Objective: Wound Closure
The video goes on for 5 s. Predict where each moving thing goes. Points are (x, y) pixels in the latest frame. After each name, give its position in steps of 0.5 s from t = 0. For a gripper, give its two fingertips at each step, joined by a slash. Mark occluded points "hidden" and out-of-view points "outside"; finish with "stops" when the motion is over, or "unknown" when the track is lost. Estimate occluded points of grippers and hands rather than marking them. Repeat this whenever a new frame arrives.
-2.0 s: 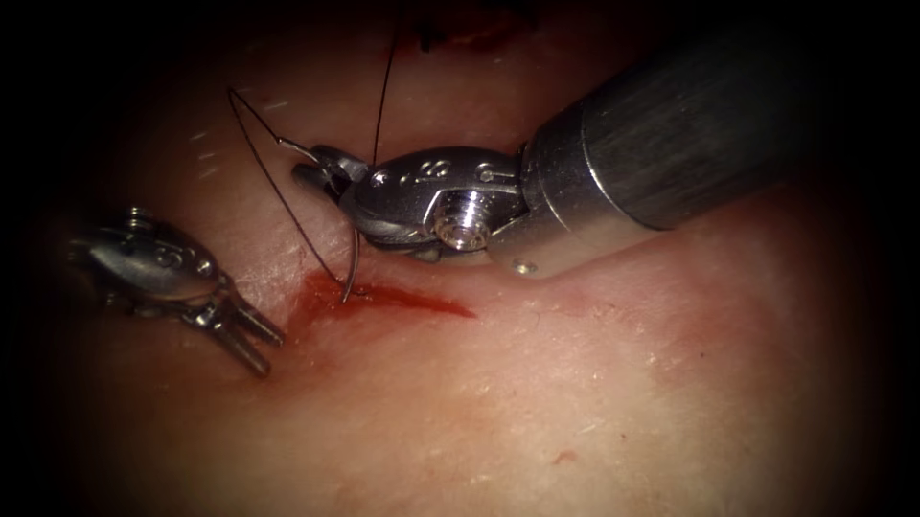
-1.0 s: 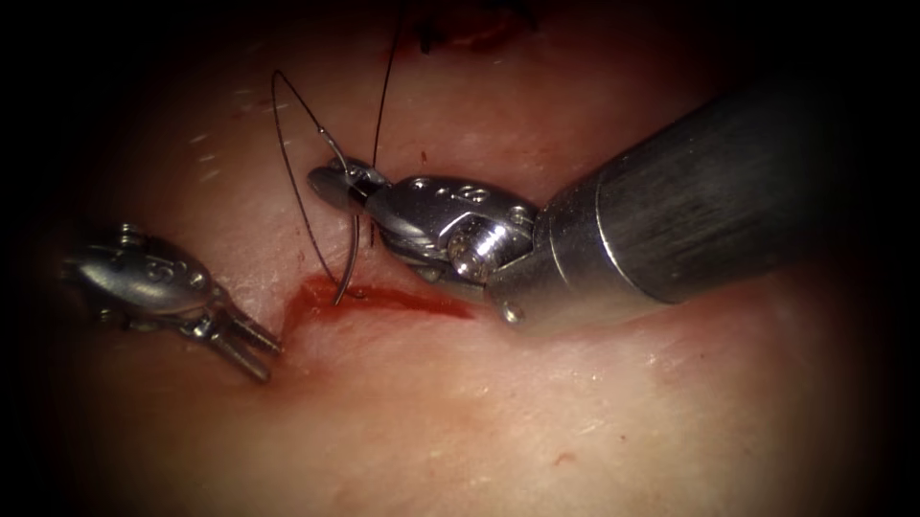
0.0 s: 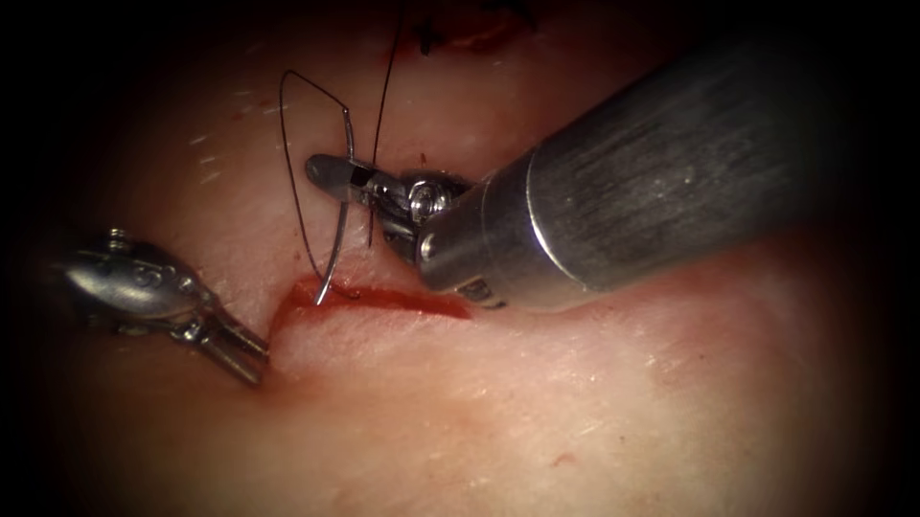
curved metal suture needle: (335, 243) (329, 256) (295, 296) (298, 302) (329, 289) (332, 292) (339, 300) (342, 298) (341, 294) (338, 300) (316, 333)
black suture thread: (335, 172) (338, 177) (342, 197) (336, 187) (342, 185) (344, 188) (342, 188) (345, 188) (345, 185) (346, 188) (346, 202)
left gripper: (269, 358)/(259, 382) (254, 362)/(246, 382) (253, 355)/(243, 376) (254, 355)/(240, 372) (249, 352)/(237, 366) (259, 336)/(247, 376) (298, 343)/(283, 401) (301, 333)/(289, 385) (299, 337)/(289, 389) (299, 335)/(286, 401) (264, 373)/(250, 418)
right gripper: (305, 165)/(319, 168) (303, 182)/(316, 184) (269, 251)/(285, 254) (223, 208)/(285, 231) (321, 211)/(381, 178) (346, 218)/(405, 181) (346, 233)/(401, 191) (357, 229)/(411, 188) (398, 215)/(452, 175) stops

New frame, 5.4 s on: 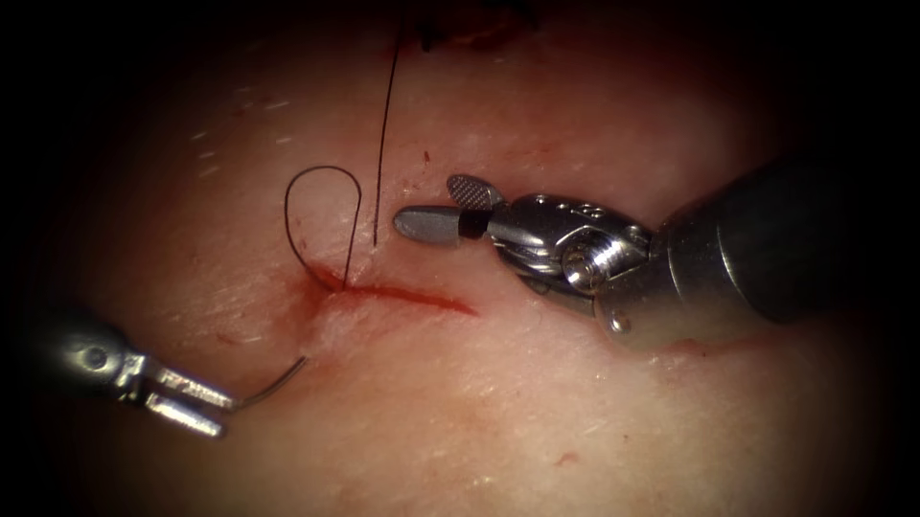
curved metal suture needle: (299, 360) hidden hidden hidden hidden hidden hidden hidden (247, 134) (221, 131) (214, 121)
black suture thread: (345, 213) (342, 203) (339, 194) (335, 189) (328, 191) (322, 194) (319, 194) (332, 236) (277, 228) (247, 225) (246, 225)
left gripper: (236, 404)/(221, 432) outside outside outside outside outside outside outside (171, 178)/(168, 197) (137, 164)/(134, 180) (135, 158)/(131, 174)
right gripper: (392, 220)/(448, 181) (395, 222)/(452, 183) (398, 225)/(455, 184) (376, 260)/(425, 202) (321, 335)/(353, 251) (283, 358)/(302, 291) (262, 319)/(266, 304) (306, 418)/(313, 402) (237, 462)/(245, 450) (331, 491)/(338, 482) (373, 448)/(399, 388)

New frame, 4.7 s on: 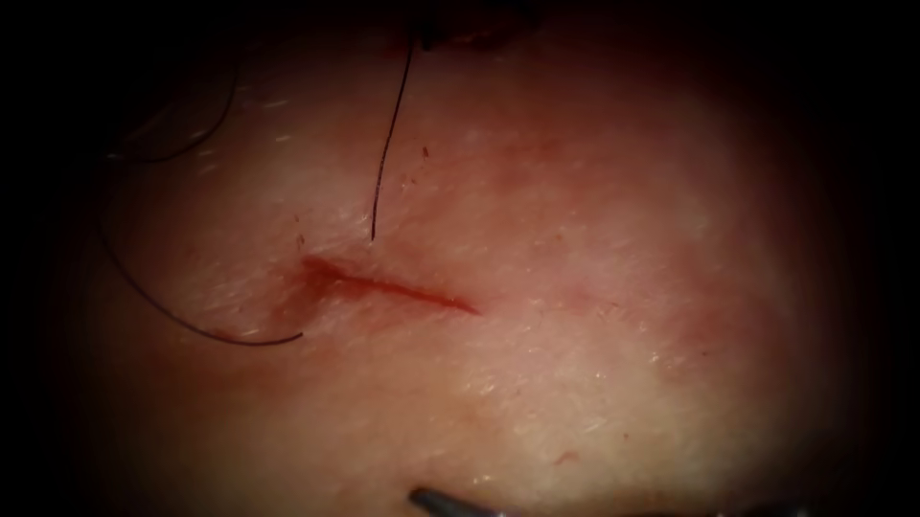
curved metal suture needle: (204, 129) (220, 116) (219, 115) (206, 122) (184, 133) (139, 167) (107, 200) (105, 211) (111, 215) (117, 216) (137, 221)
black suture thread: (241, 225) (249, 224) (252, 224) (278, 246) (320, 281) (373, 236) (370, 192) (337, 182) (312, 171) (298, 177) (324, 258)
left gripper: (115, 155)/(111, 169) (148, 159)/(145, 177) (147, 160)/(144, 178) (141, 167)/(139, 185) (133, 178)/(130, 195) outside outside outside outside (61, 276)/(57, 295) (81, 288)/(77, 312)
right gripper: (411, 498)/(418, 490) (348, 415)/(385, 320) (284, 375)/(310, 305) outside outside outside outside outside outside (307, 366)/(312, 349) (385, 445)/(392, 428)

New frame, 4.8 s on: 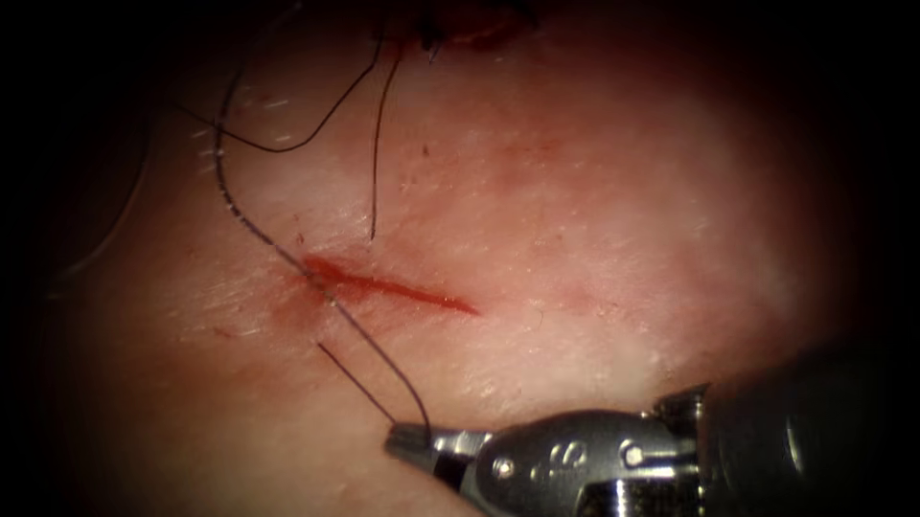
curved metal suture needle: (122, 210) (160, 238) (155, 237) (145, 242) (154, 240) (168, 239) stops
black suture thread: (316, 221) (335, 313) (377, 313) (388, 320) (395, 320) (397, 320) (398, 321) (402, 323) stops
left gripper: (66, 276)/(62, 297) (103, 307)/(101, 335) (99, 303)/(98, 329) (88, 310)/(85, 335) (95, 304)/(96, 333) (108, 304)/(110, 335) stops
right gripper: (385, 445)/(392, 428) outside outside outside outside outside (274, 331)/(314, 231) (319, 375)/(343, 319) (365, 419)/(372, 406) outside outside

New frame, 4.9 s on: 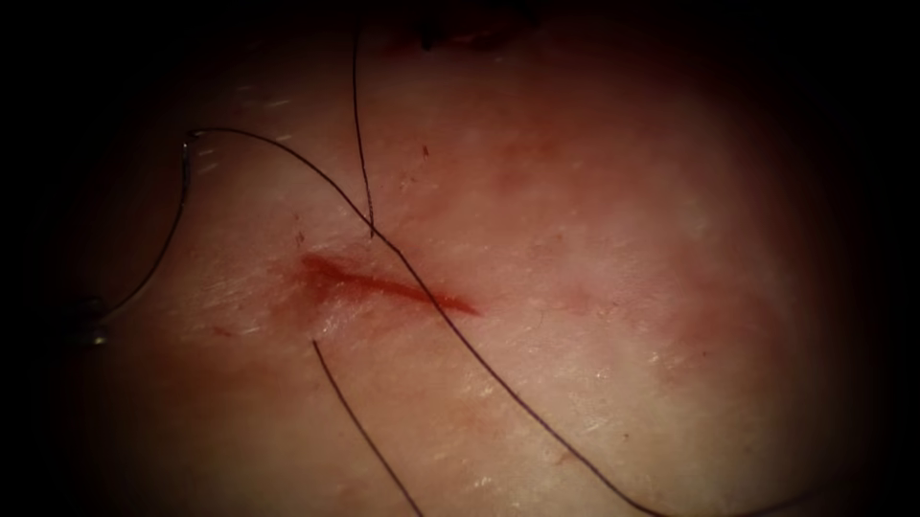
right gripper: outside (598, 327)/(644, 162) (273, 371)/(316, 261) (286, 412)/(322, 326) (342, 416)/(351, 405) outside outside outside outside (584, 213)/(648, 63) (388, 235)/(453, 113)

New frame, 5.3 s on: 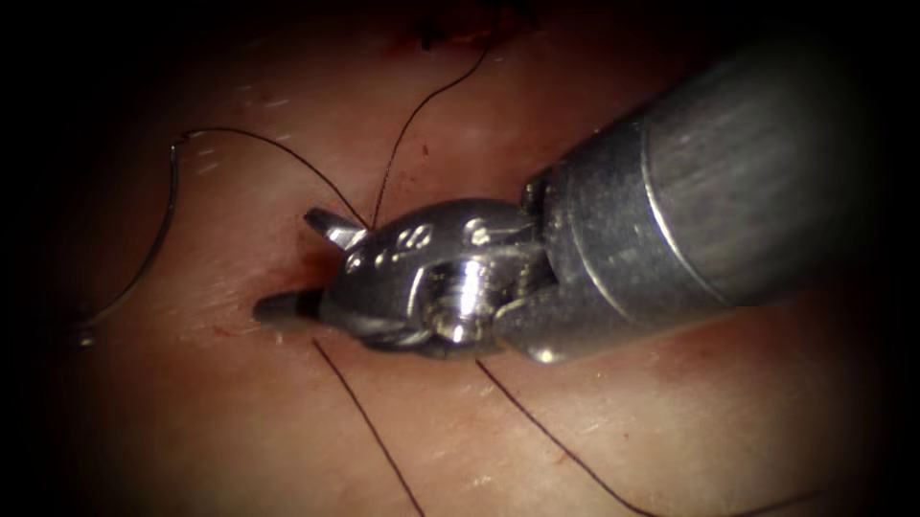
curved metal suture needle: (155, 246) (152, 247) (152, 247) (161, 243) (176, 240) stops
black suture thread: (421, 322) (421, 322) (425, 322) (406, 317) (383, 311) (377, 313) (383, 316) (414, 313) stops
left gripper: (91, 310)/(93, 342) (88, 310)/(90, 343) (88, 310)/(91, 343) (99, 308)/(101, 341) (115, 305)/(119, 337) (122, 305)/(126, 337) (122, 306)/(126, 337) stops
right gripper: (253, 310)/(306, 214) (276, 363)/(322, 279) (313, 383)/(336, 344) (352, 424)/(361, 410) (381, 486)/(390, 472) outside outside outside outside outside outside

